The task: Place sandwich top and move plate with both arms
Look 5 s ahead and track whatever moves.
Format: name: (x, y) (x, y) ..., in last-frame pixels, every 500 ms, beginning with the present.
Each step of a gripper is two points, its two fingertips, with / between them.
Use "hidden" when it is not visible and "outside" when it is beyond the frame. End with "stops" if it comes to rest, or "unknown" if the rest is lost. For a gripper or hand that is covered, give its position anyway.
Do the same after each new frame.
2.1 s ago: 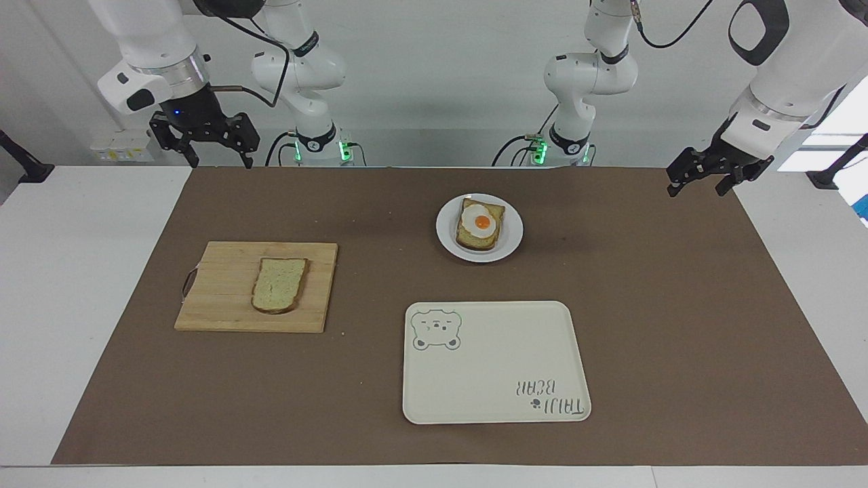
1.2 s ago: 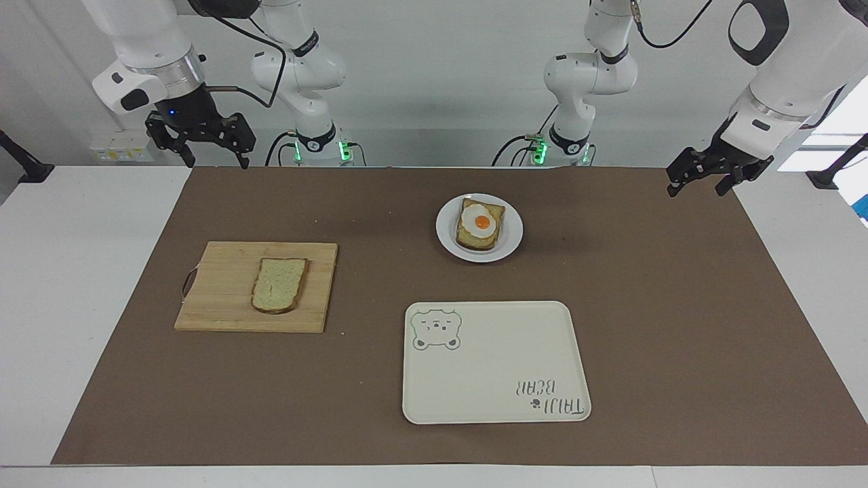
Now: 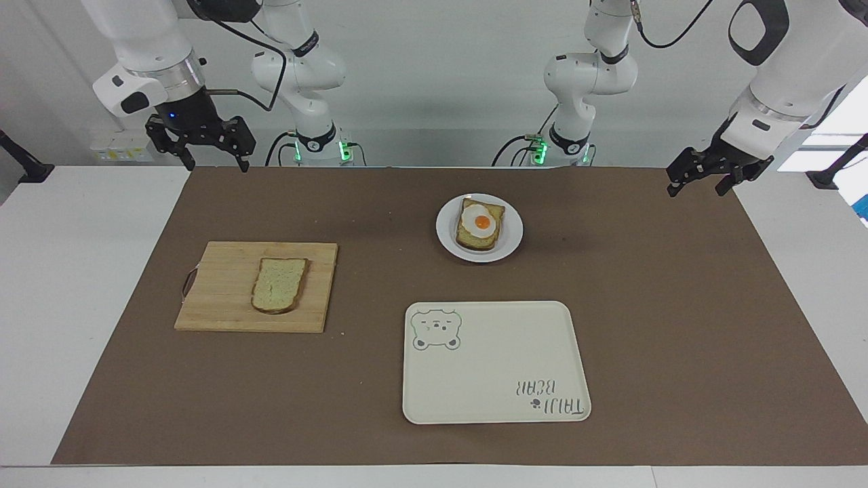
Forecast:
robot's right gripper: (193, 167)/(244, 169) (194, 171)/(244, 173) (202, 192)/(250, 193) (212, 238)/(255, 240) (224, 283)/(261, 287) (235, 294)/(270, 295) (244, 291)/(278, 291) (253, 291)/(277, 291) (261, 291)/(266, 291) (262, 292)/(265, 292) (261, 279)/(265, 278)

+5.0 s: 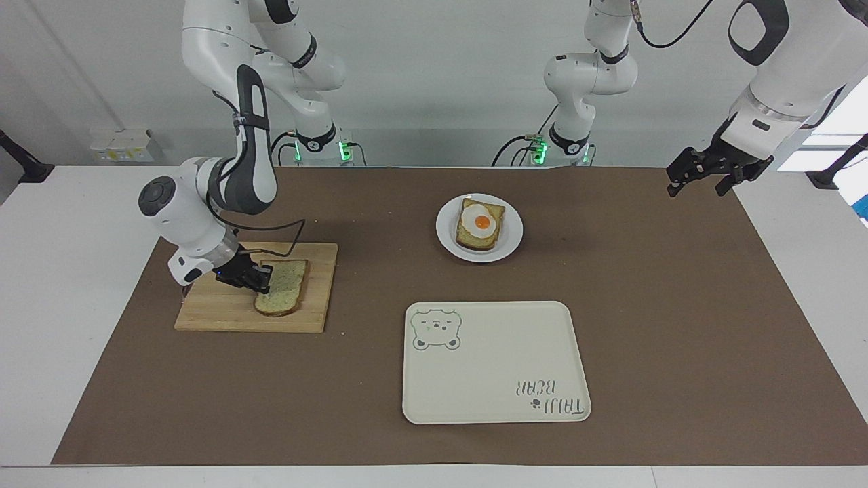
plain bread slice: (281, 287) (311, 256) (385, 242) (456, 227) (480, 217) (490, 211) (481, 214) (480, 216) (476, 218) (469, 222) (469, 222)
robot's left gripper: (674, 192)/(719, 191) (674, 192)/(719, 191) (674, 192)/(719, 191) (674, 192)/(719, 191) (669, 187)/(714, 186) (657, 173)/(702, 174) (632, 186)/(670, 193) (610, 198)/(642, 212) (591, 208)/(616, 225) (544, 223)/(567, 239) (514, 230)/(529, 240)
robot's right gripper: (261, 279)/(265, 279) (294, 259)/(298, 258) (360, 246)/(364, 245) (437, 231)/(441, 230) (460, 219)/(464, 218) (472, 213)/(476, 212) (463, 218)/(467, 218) (456, 224)/(465, 222) (394, 255)/(430, 250) (326, 258)/(367, 257) (281, 229)/(326, 231)

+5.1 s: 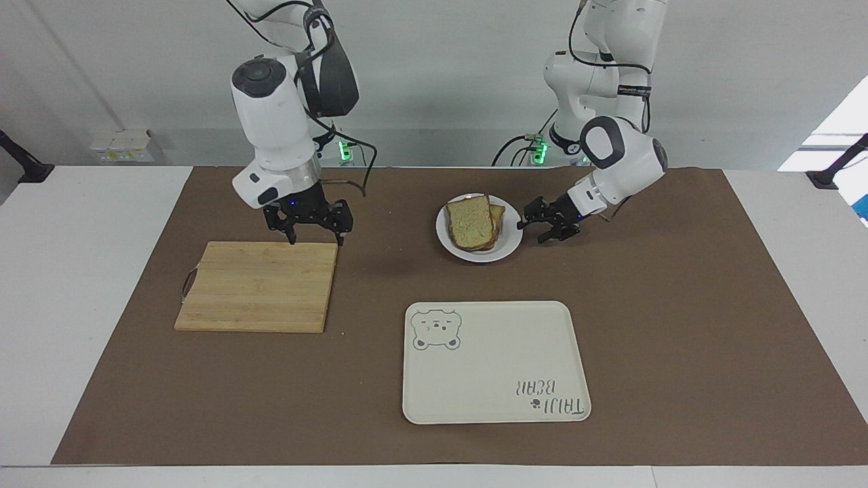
plain bread slice: (469, 222) (469, 222) (468, 220) (472, 219) (477, 232) (488, 252) (495, 272) (500, 323) (491, 336) (485, 349) (484, 351)
white round plate: (479, 228) (479, 228) (477, 226) (479, 227) (486, 240) (499, 262) (505, 281) (512, 331) (503, 343) (496, 356) (495, 358)
browned toast slice: (480, 225) (480, 225) (477, 223) (478, 225) (484, 237) (495, 259) (501, 278) (507, 325) (498, 339) (491, 352) (490, 354)
robot's left gripper: (513, 230)/(527, 239) (506, 230)/(517, 237) (504, 231)/(506, 232) (504, 233)/(506, 234) (515, 240)/(517, 241) (528, 263)/(530, 265) (551, 297)/(553, 298) (539, 329)/(541, 330) (528, 345)/(531, 345) (531, 338)/(551, 341) (570, 298)/(601, 300)
robot's right gripper: (274, 223)/(320, 226) (235, 192)/(283, 196) (194, 167)/(241, 174) (205, 158)/(252, 164) stops

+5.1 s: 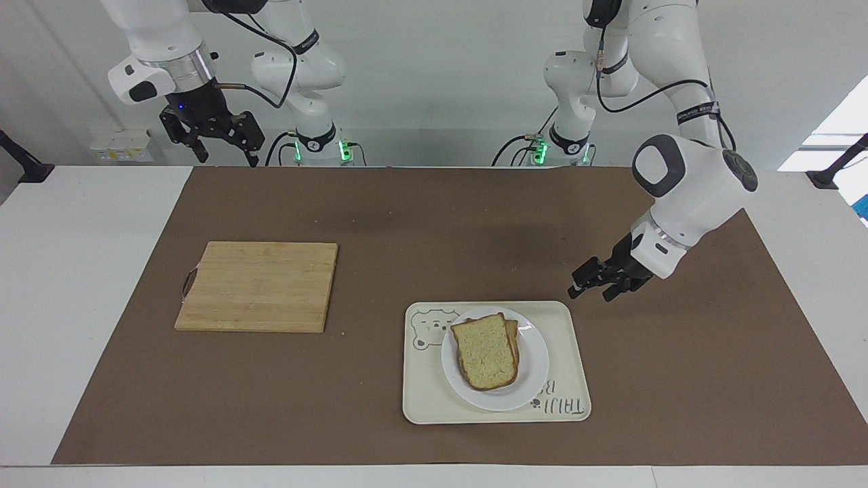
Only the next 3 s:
robot's left gripper: (576, 293)/(608, 295) (629, 252)/(672, 253) (704, 203)/(748, 206) (694, 189)/(740, 190) (695, 171)/(743, 171) stops

